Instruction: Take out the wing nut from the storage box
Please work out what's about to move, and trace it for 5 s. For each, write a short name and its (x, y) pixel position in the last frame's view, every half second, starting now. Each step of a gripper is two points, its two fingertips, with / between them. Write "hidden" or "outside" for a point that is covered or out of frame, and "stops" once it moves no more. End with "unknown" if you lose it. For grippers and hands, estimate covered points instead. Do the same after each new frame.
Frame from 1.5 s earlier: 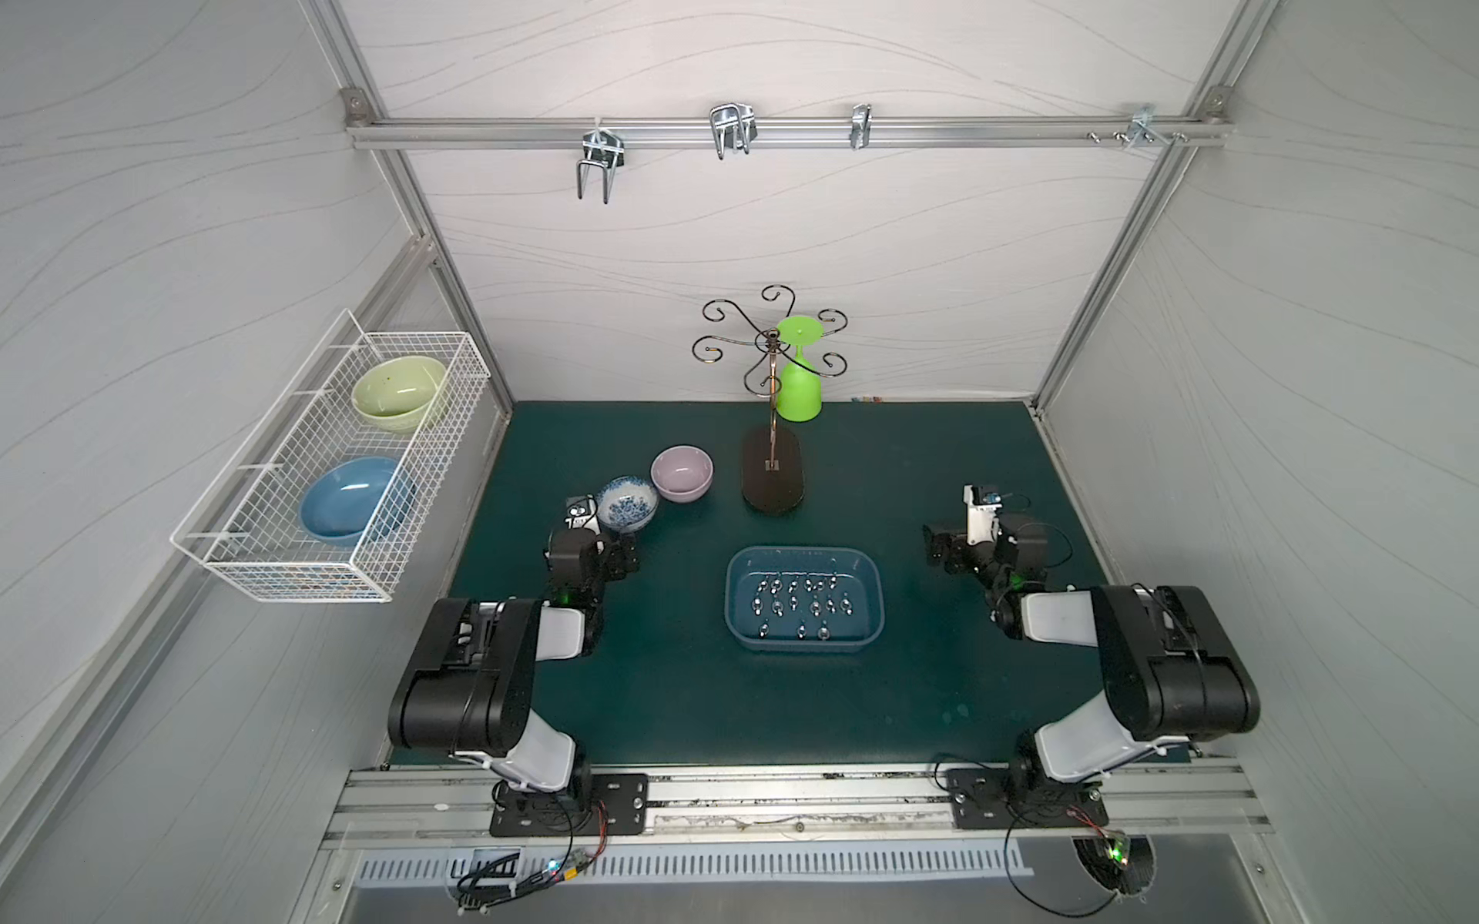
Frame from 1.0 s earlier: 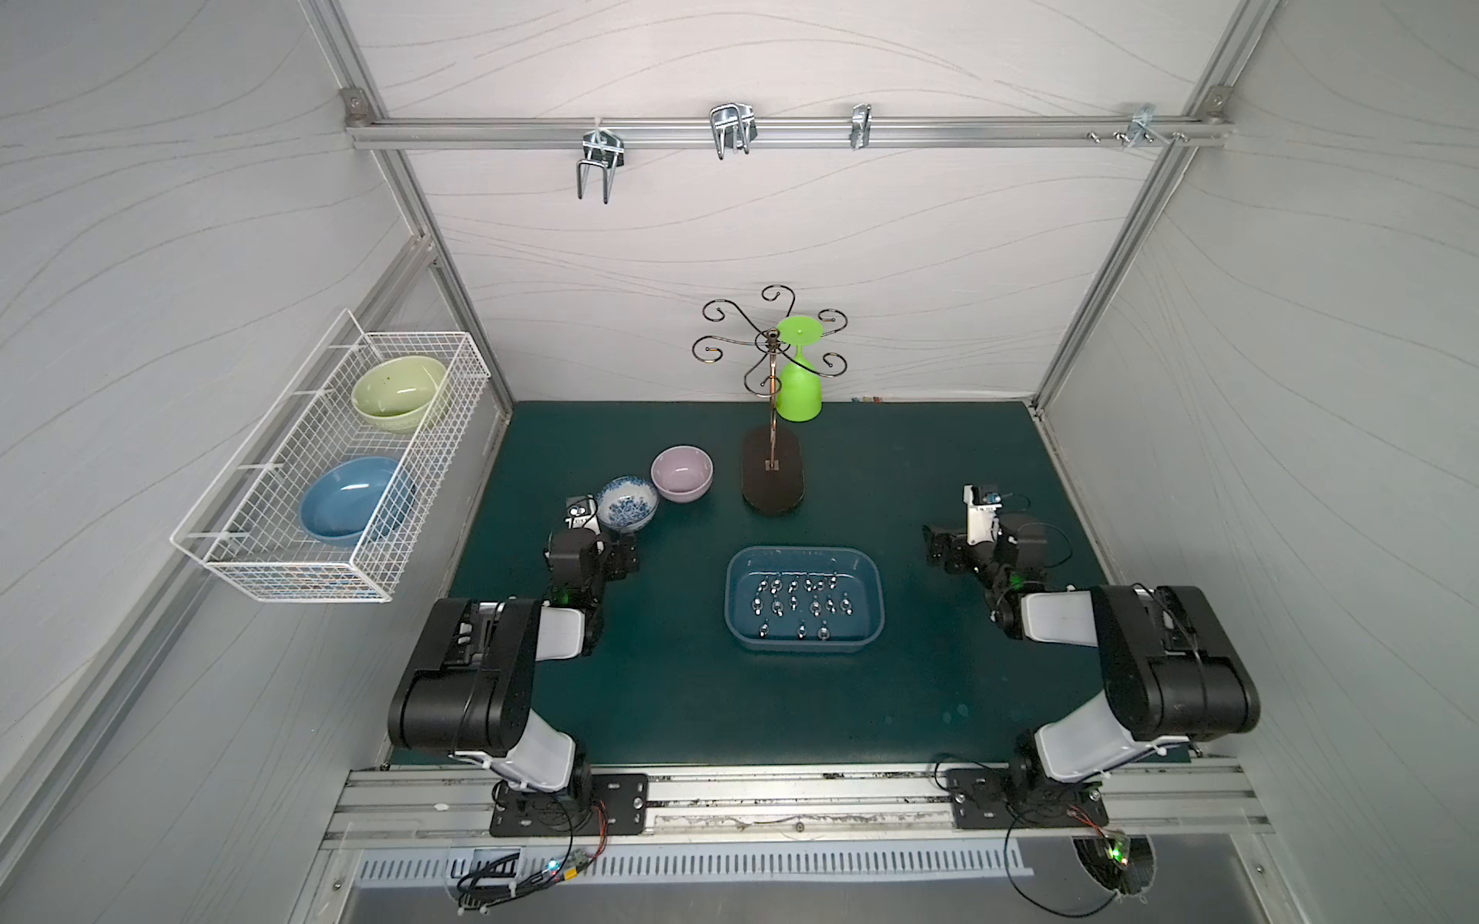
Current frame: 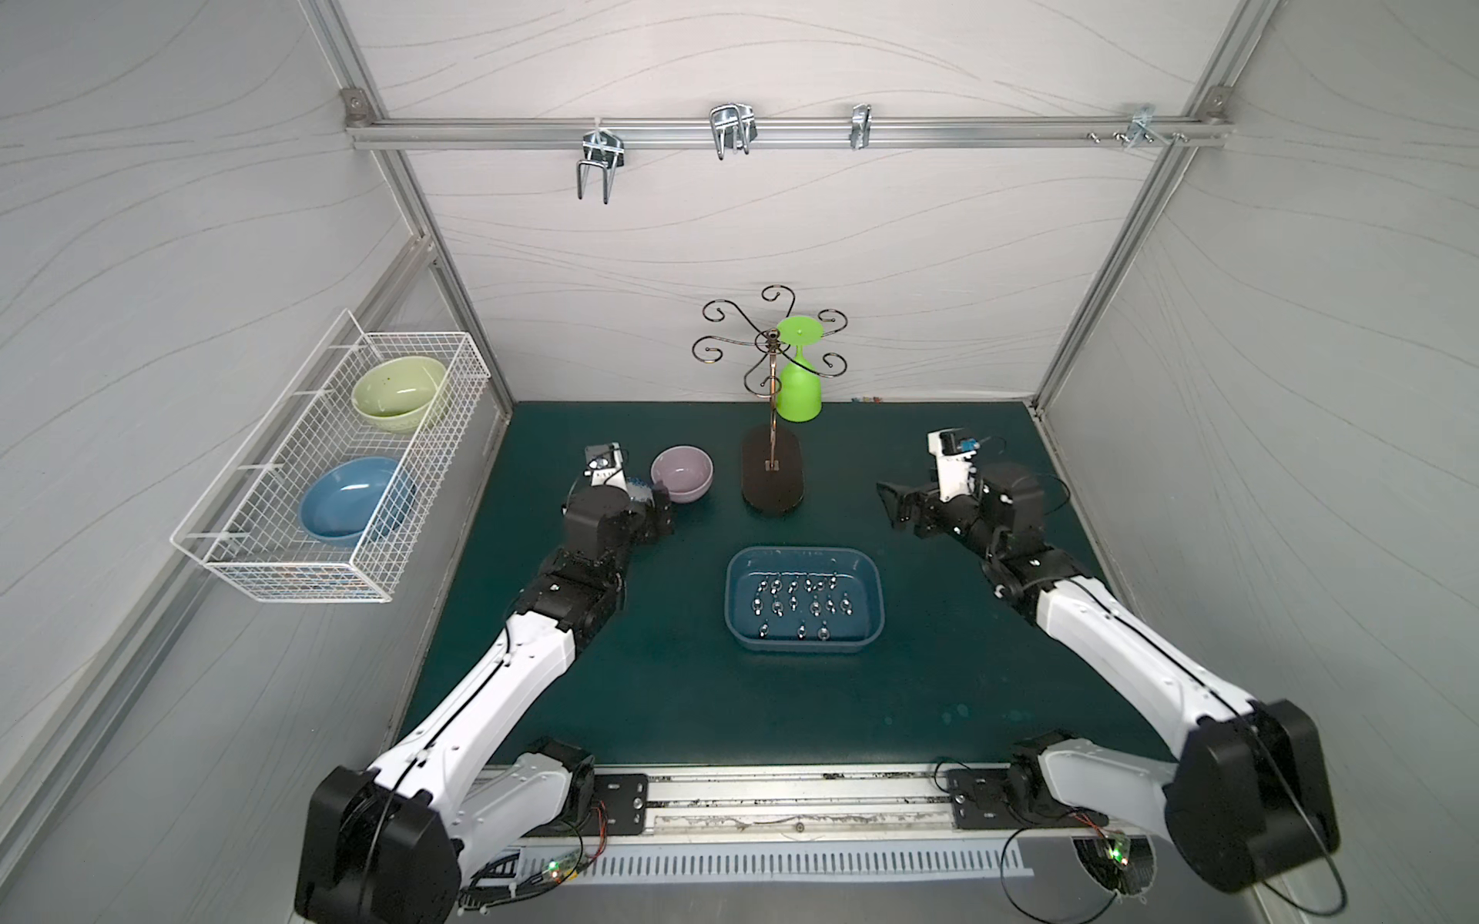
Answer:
left gripper: (654, 508)/(673, 513) (675, 528)/(689, 536) (696, 548)/(705, 559) (716, 568)/(721, 582) (720, 572)/(724, 585) (722, 575)/(726, 587) (723, 575)/(728, 587) (723, 575)/(728, 587) (729, 575)/(733, 586) (756, 571)/(760, 584) (783, 568)/(787, 582)
right gripper: (892, 522)/(878, 487) (873, 553)/(861, 520) (854, 584)/(844, 552) (834, 614)/(827, 584) (827, 602)/(822, 579) (821, 596)/(820, 577) (819, 591)/(819, 576) (820, 590)/(820, 578) (820, 591)/(820, 582) (832, 591)/(831, 582) (844, 591)/(842, 582)

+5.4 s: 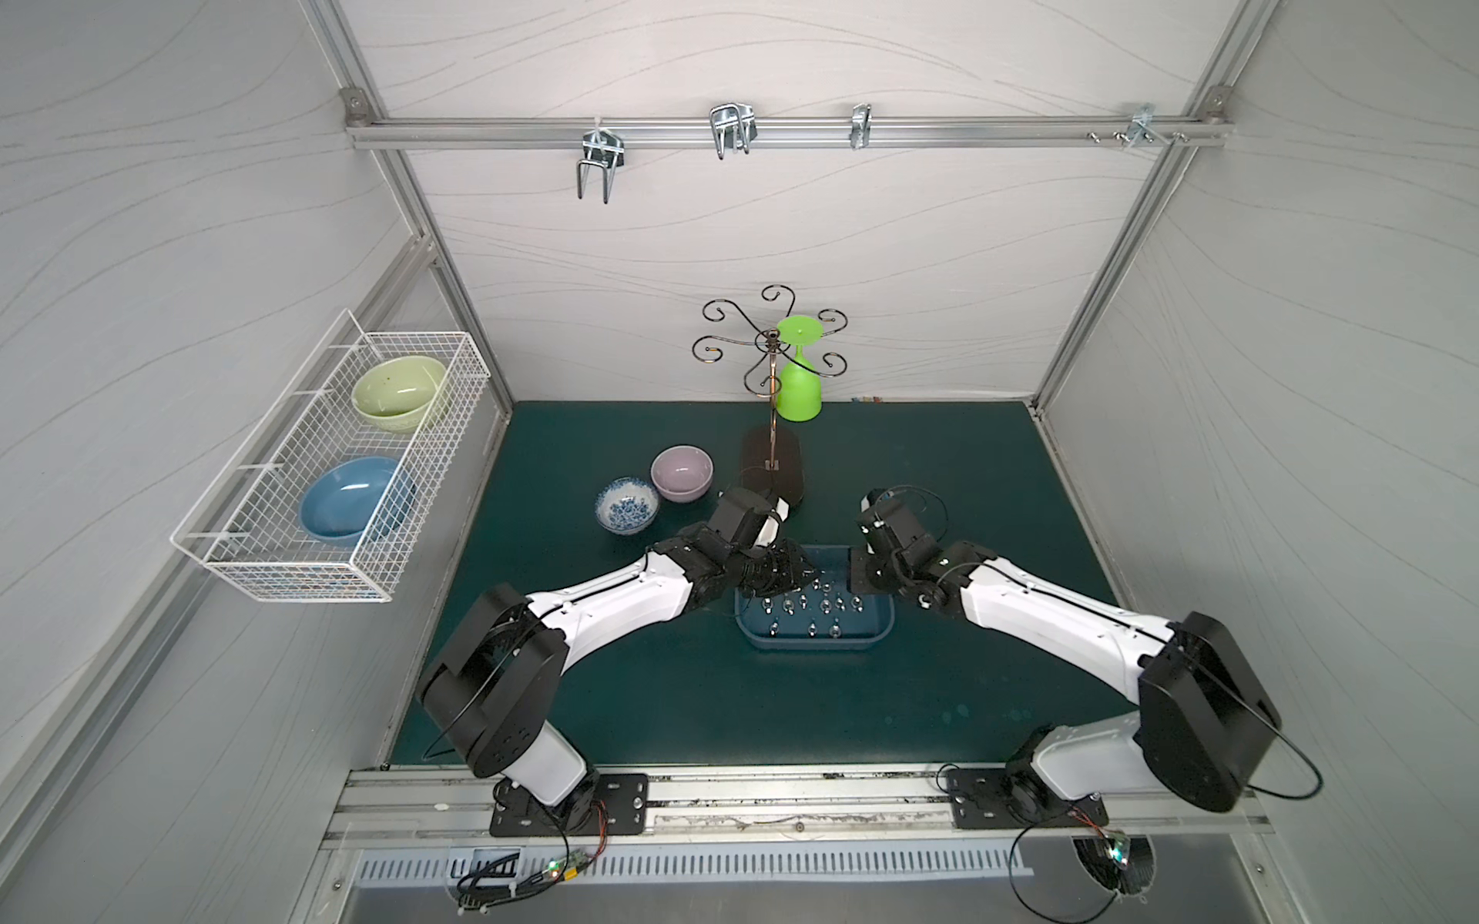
left gripper: (804, 566)/(809, 580) (847, 580)/(852, 593) (873, 590)/(878, 601) (873, 592)/(878, 604) (871, 594)/(876, 605) (826, 581)/(831, 593) (749, 577)/(751, 589) stops
right gripper: (853, 591)/(850, 582) (892, 587)/(889, 578) (914, 585)/(912, 575) (911, 586)/(908, 574) (908, 587)/(906, 571) (880, 584)/(877, 562) (821, 606)/(817, 583) (813, 597)/(810, 577) (808, 591)/(806, 575) stops

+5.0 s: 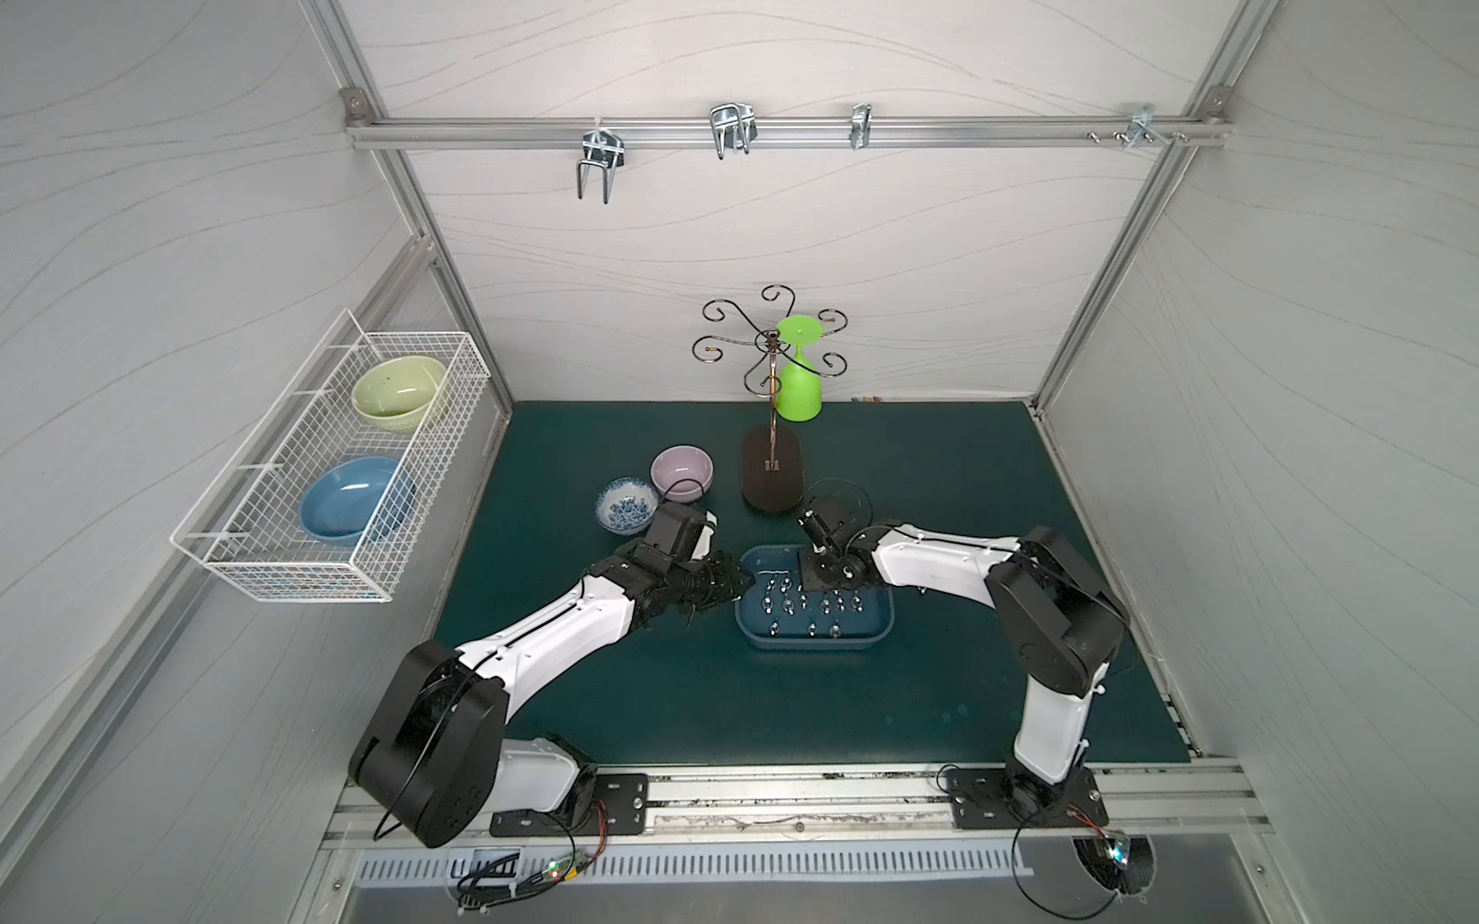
left gripper: (749, 577)/(751, 589) (749, 577)/(751, 589) (809, 573)/(813, 584) (847, 582)/(851, 593) (885, 591)/(889, 602) (879, 591)/(884, 603) (865, 587)/(870, 598) (851, 582)/(856, 594) (785, 571)/(787, 583) (776, 576)/(778, 588) (770, 580)/(772, 591)
right gripper: (804, 587)/(804, 580) (806, 584)/(806, 577) (878, 566)/(876, 559) (902, 577)/(899, 570) (925, 588)/(923, 581) (919, 590)/(917, 580) (906, 590)/(904, 577) (893, 591)/(891, 573) (843, 598)/(841, 578) (831, 598)/(829, 579) (822, 596)/(819, 581)

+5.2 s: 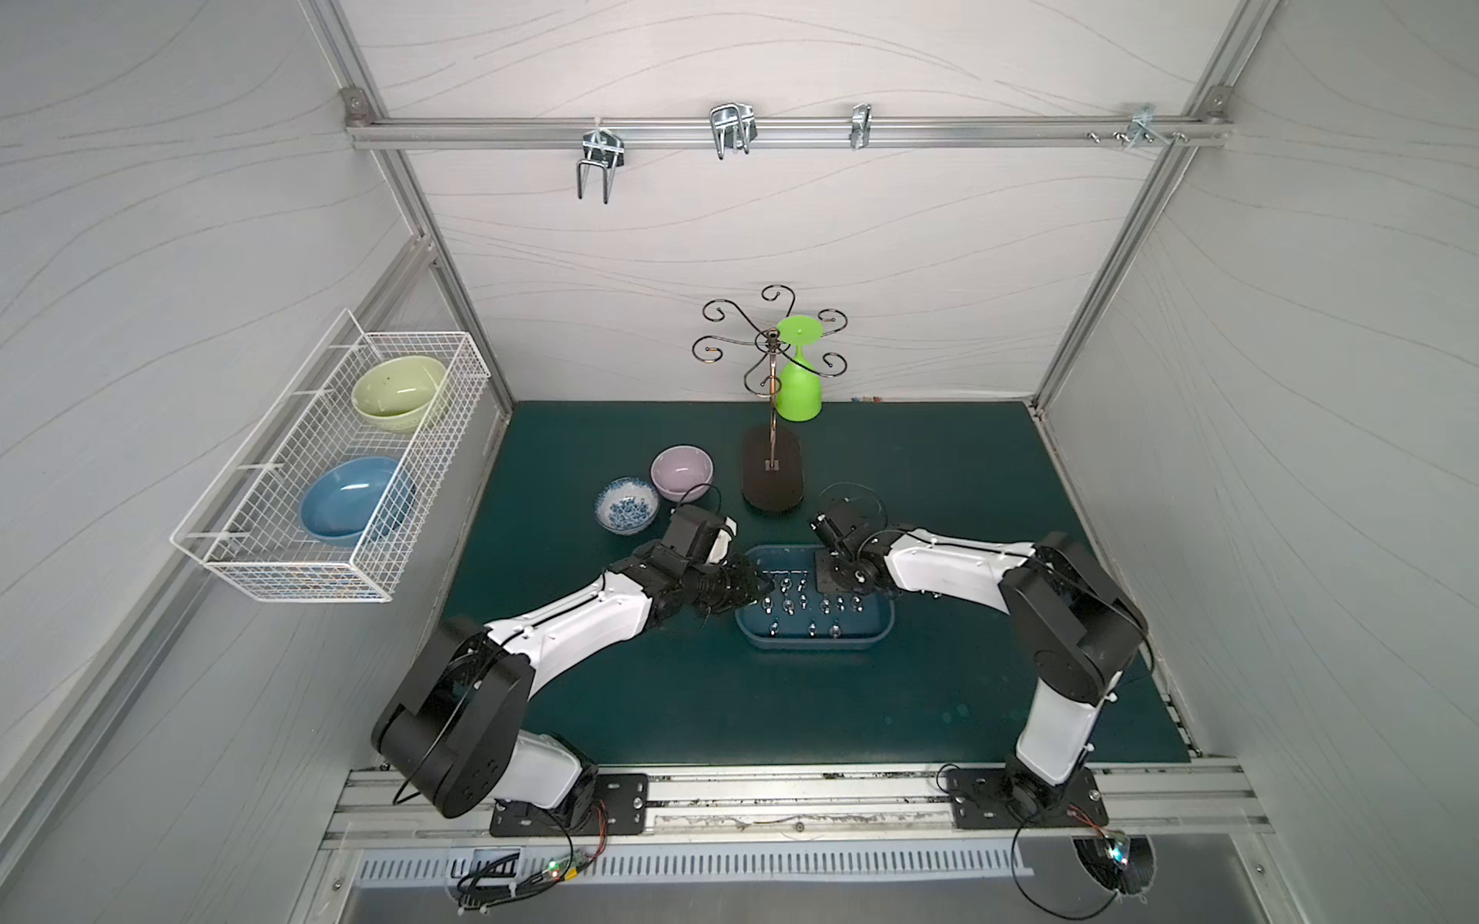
left gripper: (770, 580)/(772, 591) (770, 580)/(772, 591) (774, 575)/(776, 587) (841, 566)/(846, 577) (869, 589)/(873, 601) (869, 589)/(873, 601) (867, 590)/(872, 602) (848, 583)/(852, 594) (801, 567)/(806, 578) (740, 586)/(742, 598) (742, 584)/(744, 596)
right gripper: (820, 594)/(818, 582) (818, 591)/(818, 584) (820, 582)/(818, 575) (885, 564)/(883, 557) (897, 575)/(894, 568) (894, 577)/(892, 571) (890, 579)/(888, 570) (878, 584)/(876, 568) (849, 588)/(846, 570) (794, 598)/(790, 579) (790, 595)/(788, 577)

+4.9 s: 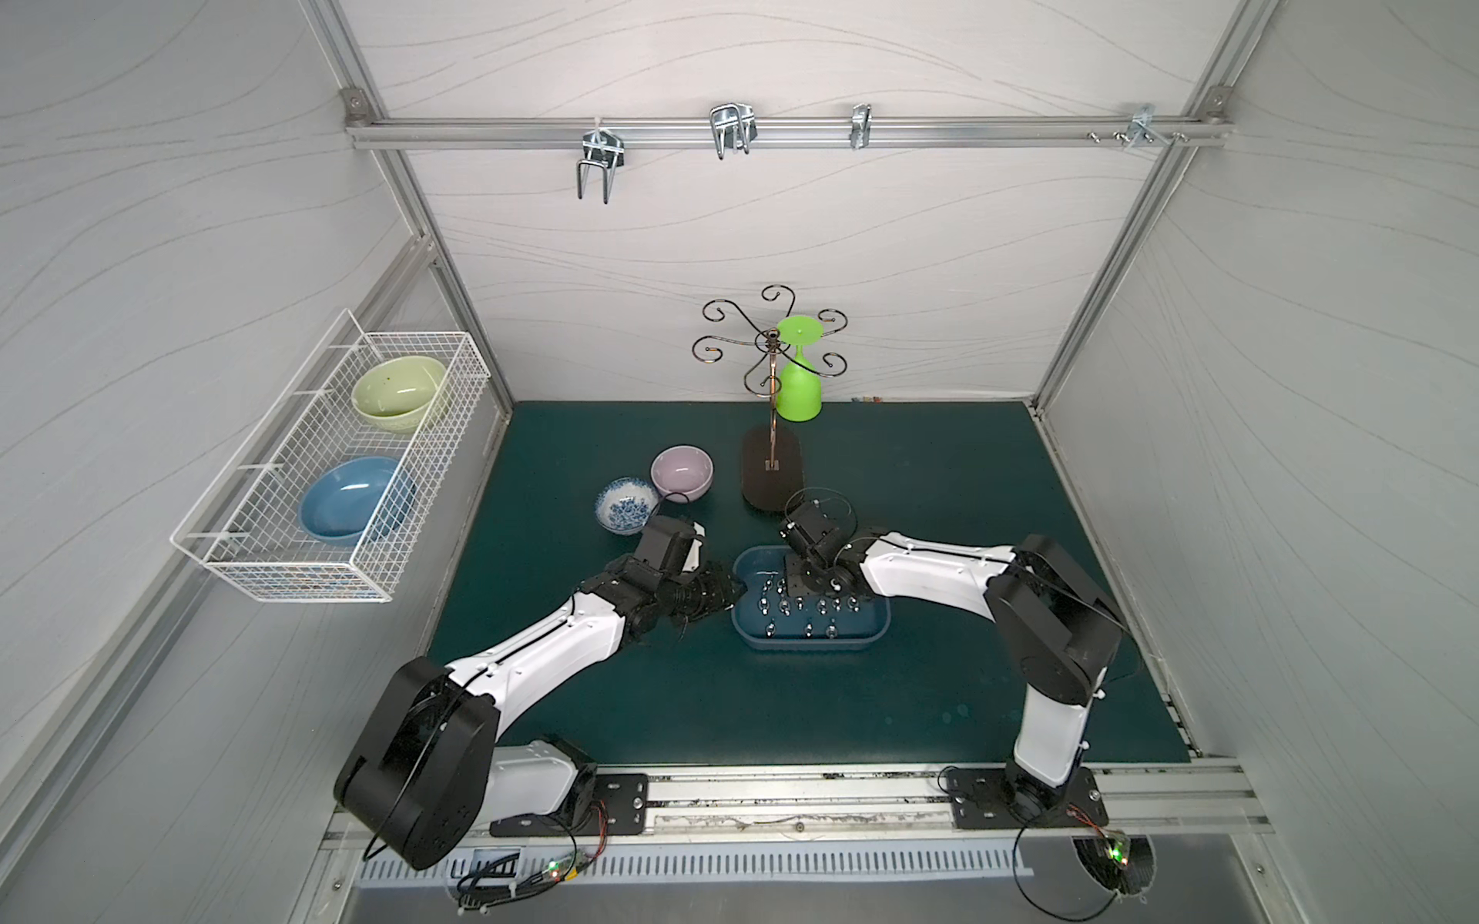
left gripper: (742, 584)/(744, 596) (742, 584)/(744, 596) (742, 584)/(744, 596) (742, 584)/(744, 596) (742, 584)/(744, 596) (748, 583)/(750, 594) (788, 577)/(791, 588) (849, 578)/(853, 590) stops
right gripper: (790, 596)/(788, 577) (788, 591)/(785, 576) (786, 591)/(784, 577) (786, 591)/(783, 579) (782, 589)/(782, 582) (791, 586)/(791, 579) (842, 571)/(840, 564) (912, 557)/(910, 550) (905, 561)/(903, 554) stops

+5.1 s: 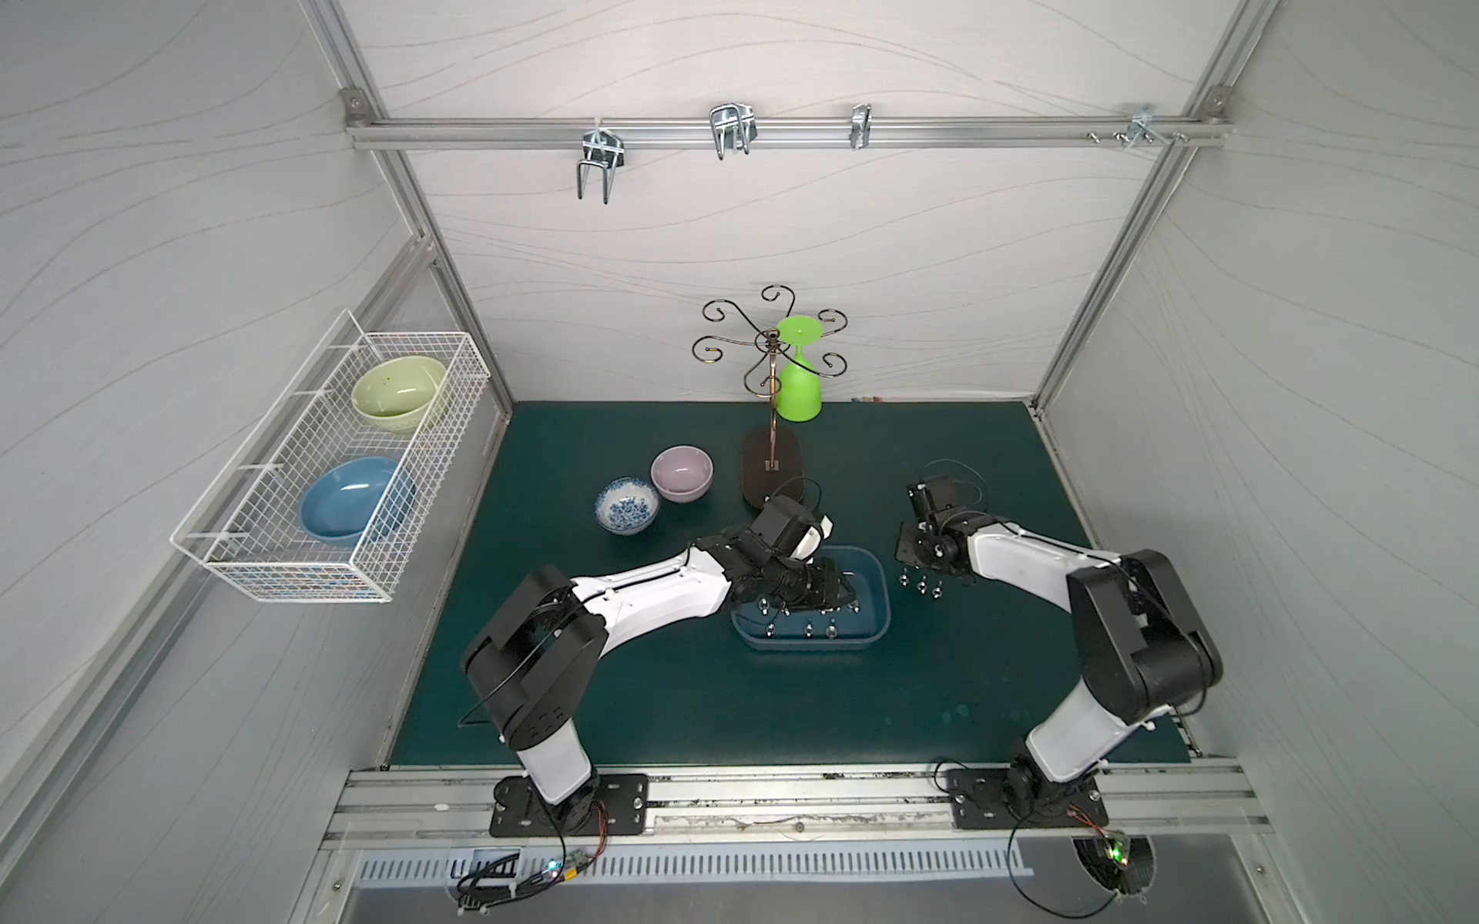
left gripper: (850, 587)/(855, 598) (769, 574)/(773, 586) (726, 587)/(730, 598) (726, 587)/(730, 598) (726, 587)/(730, 598) (726, 587)/(730, 598) (743, 583)/(746, 594) (771, 576)/(773, 588) (842, 587)/(846, 599) (857, 585)/(861, 597) (855, 582)/(860, 594)
right gripper: (899, 564)/(897, 550) (830, 576)/(827, 557) (784, 592)/(782, 574) (776, 590)/(774, 574) (771, 590)/(770, 578) (768, 589)/(768, 581) (791, 579)/(790, 572) (831, 562)/(829, 555) (914, 551)/(912, 544) (923, 562)/(920, 555) (920, 564)/(917, 554)

